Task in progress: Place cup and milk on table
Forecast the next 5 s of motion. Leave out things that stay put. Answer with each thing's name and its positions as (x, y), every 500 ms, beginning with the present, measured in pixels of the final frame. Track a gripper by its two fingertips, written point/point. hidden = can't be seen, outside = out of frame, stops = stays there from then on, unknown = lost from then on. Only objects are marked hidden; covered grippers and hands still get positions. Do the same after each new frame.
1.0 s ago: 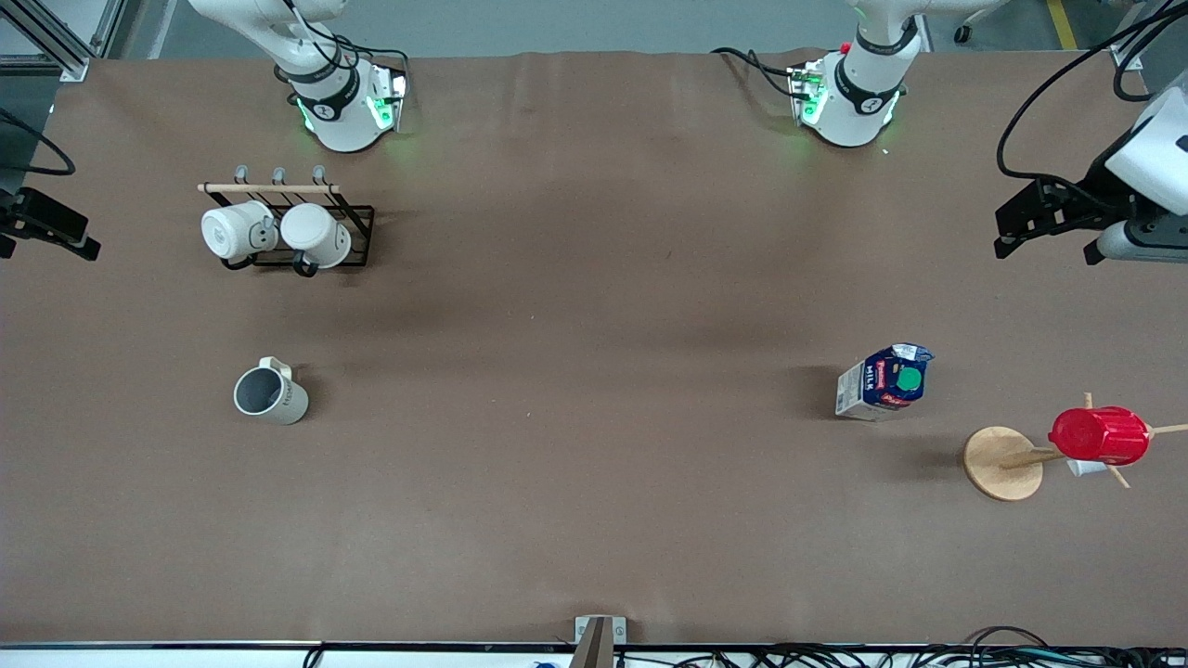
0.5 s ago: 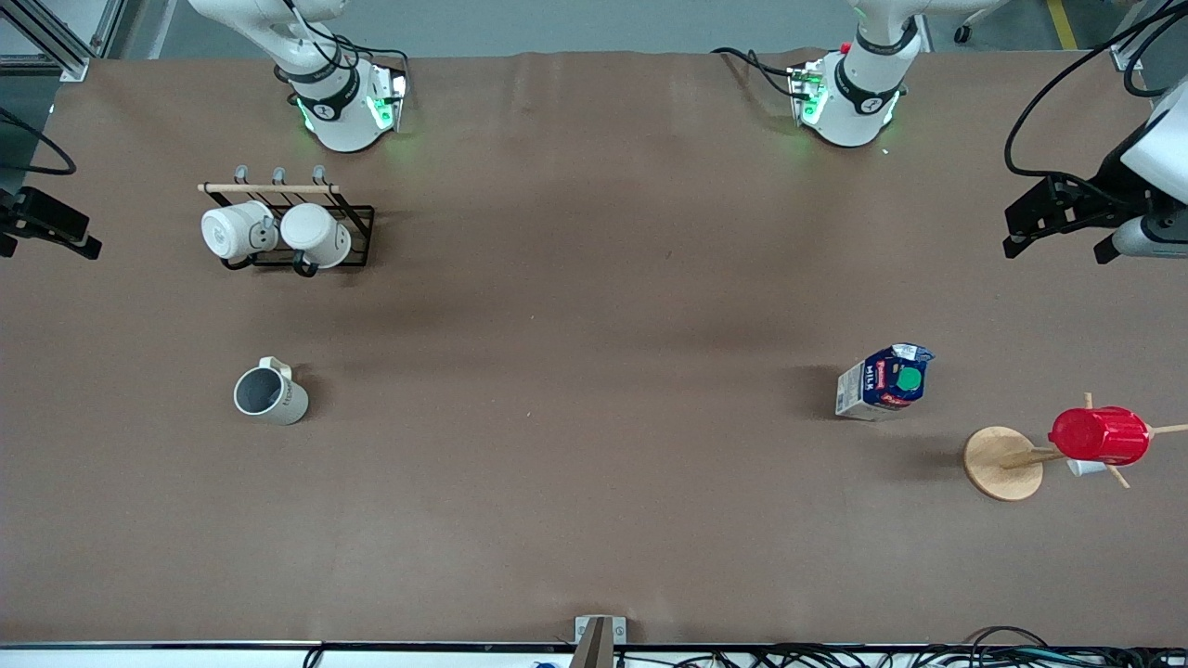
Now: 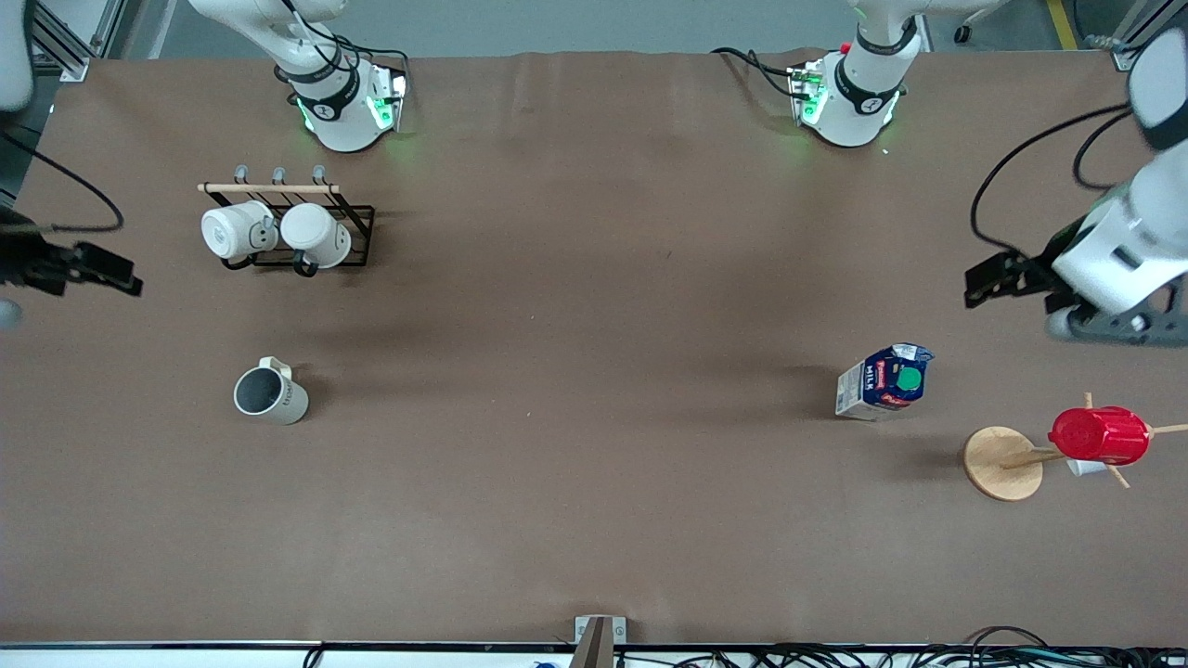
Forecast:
grey mug: (269, 392) (269, 392) (270, 392) (271, 392) (328, 392) (412, 392) (497, 392) (544, 381) (557, 380) stops
blue and white milk carton: (884, 382) (884, 382) (884, 382) (884, 382) (884, 381) (885, 380) (885, 379) (868, 371) (811, 354) (750, 348) (690, 345)
robot's left gripper: (965, 306)/(1038, 311) (912, 349)/(975, 354) (890, 355)/(948, 360) (878, 369)/(932, 374) (878, 371)/(915, 374) (881, 372)/(906, 375) (885, 365)/(911, 368) (870, 352)/(893, 354) (808, 338)/(830, 338) (745, 317)/(767, 315) (683, 328)/(704, 325)
robot's right gripper: (70, 293)/(140, 293) (173, 366)/(228, 366) (212, 387)/(263, 387) (231, 389)/(261, 389) (245, 388)/(247, 388) (316, 387)/(318, 387) (471, 384)/(473, 384) (530, 371)/(532, 372) (537, 373)/(539, 374) (515, 371)/(545, 386) (274, 379)/(337, 404)

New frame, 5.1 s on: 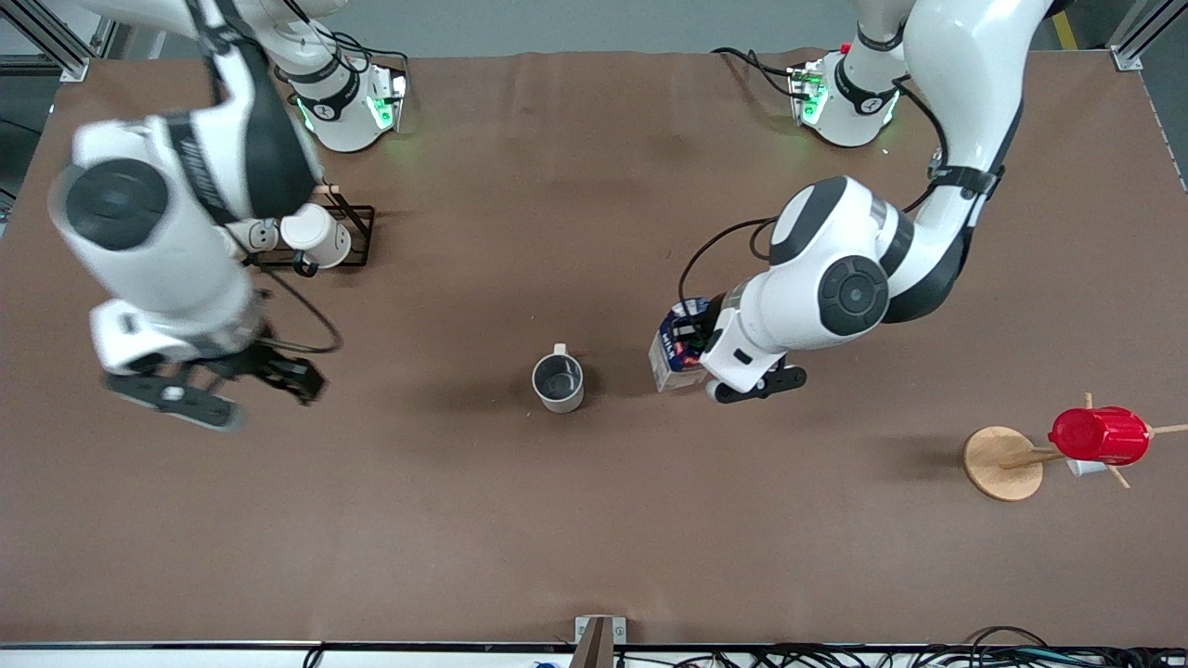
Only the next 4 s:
blue and white milk carton: (683, 345) (658, 348) (633, 351) (608, 354) stops
robot's left gripper: (677, 332)/(698, 328) (614, 334)/(634, 329) (604, 333)/(625, 329) (587, 340)/(618, 334) (623, 349)/(682, 340) (862, 324)/(937, 312) (992, 254)/(1075, 249) (985, 200)/(1063, 198) (982, 195)/(1060, 193)
robot's right gripper: (242, 375)/(307, 399) (75, 309)/(150, 321) (46, 264)/(117, 274) (47, 263)/(117, 270) (60, 262)/(130, 268) stops

